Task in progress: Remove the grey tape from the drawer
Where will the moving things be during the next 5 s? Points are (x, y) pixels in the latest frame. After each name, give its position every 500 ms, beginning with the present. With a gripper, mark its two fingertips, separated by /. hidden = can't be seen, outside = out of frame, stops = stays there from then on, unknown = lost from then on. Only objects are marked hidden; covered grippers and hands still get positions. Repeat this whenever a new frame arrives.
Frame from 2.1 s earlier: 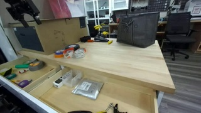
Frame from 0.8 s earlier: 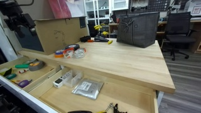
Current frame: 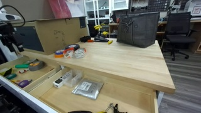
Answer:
gripper: (22, 51)/(14, 52) (22, 59)/(15, 58) (23, 63)/(19, 61) (19, 65)/(16, 62) (19, 65)/(16, 62) (22, 67)/(20, 63) (24, 68)/(23, 65) (29, 67)/(29, 63) (32, 67)/(32, 63) (34, 66)/(34, 63) (34, 69)/(33, 65)

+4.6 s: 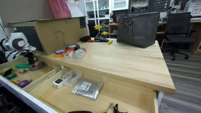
grey duct tape roll: (36, 66) (36, 66) (35, 66) (32, 68) (28, 69) (25, 67) (28, 65) (33, 64) (39, 62) (42, 60) (44, 57)
gripper: (34, 67)/(34, 63) (33, 70)/(33, 66) (34, 69)/(34, 67) (34, 69)/(34, 68) (28, 72)/(28, 71) (26, 68)/(26, 67) (29, 67)/(29, 65) (32, 68)/(33, 66) (37, 66)/(38, 64) (38, 63)/(39, 61) (41, 61)/(42, 58)

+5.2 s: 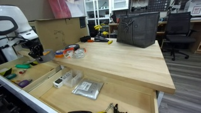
grey duct tape roll: (46, 56) (47, 55) (48, 54) (63, 45) (72, 43) (80, 44) (88, 44) (92, 47) (92, 46) (92, 44) (93, 44)
gripper: (42, 61)/(44, 58) (43, 58)/(45, 56) (44, 59)/(46, 56) (57, 51)/(60, 48) (73, 47)/(76, 44) (76, 47)/(79, 44) (81, 48)/(84, 46) (85, 52)/(89, 49) (86, 50)/(89, 48) (86, 47)/(89, 45) (87, 49)/(90, 47)

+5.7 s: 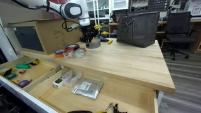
grey duct tape roll: (93, 43) (93, 45) (93, 47) (93, 48) stops
gripper: (88, 46)/(91, 45) (87, 47)/(90, 45) (88, 49)/(90, 48) (89, 51)/(91, 49) (88, 51)/(90, 49) (89, 44)/(93, 40) (87, 31)/(89, 26) (78, 23)/(79, 19) (72, 28)/(71, 25) (68, 37)/(65, 34) (61, 46)/(56, 43)

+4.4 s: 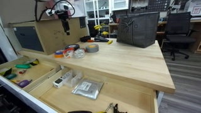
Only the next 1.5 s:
gripper: (69, 35)/(66, 32) (63, 44)/(59, 41) (48, 54)/(44, 51) (38, 56)/(34, 53)

